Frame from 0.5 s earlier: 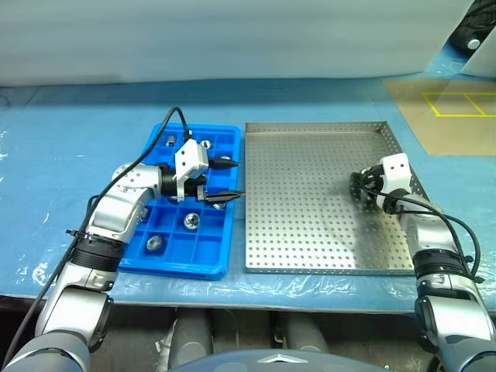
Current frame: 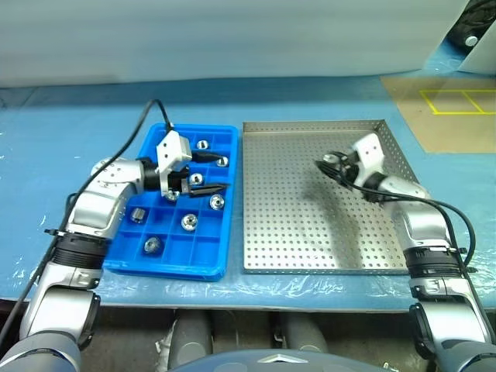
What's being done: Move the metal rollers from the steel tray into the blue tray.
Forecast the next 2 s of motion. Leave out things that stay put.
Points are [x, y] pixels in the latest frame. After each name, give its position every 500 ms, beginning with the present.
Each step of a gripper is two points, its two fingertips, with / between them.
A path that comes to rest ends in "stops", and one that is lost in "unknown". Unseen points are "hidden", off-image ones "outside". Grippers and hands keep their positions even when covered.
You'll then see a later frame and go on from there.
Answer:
metal roller: [331, 160] [249, 205] [222, 232] [230, 241] [219, 244]
left gripper: [225, 157]/[229, 185] [203, 183]/[209, 215] [184, 206]/[197, 239] [193, 189]/[205, 222] [217, 168]/[226, 196]
right gripper: [329, 153]/[315, 161] [236, 199]/[236, 220] [209, 230]/[215, 250] [222, 215]/[226, 243] [278, 171]/[268, 192]

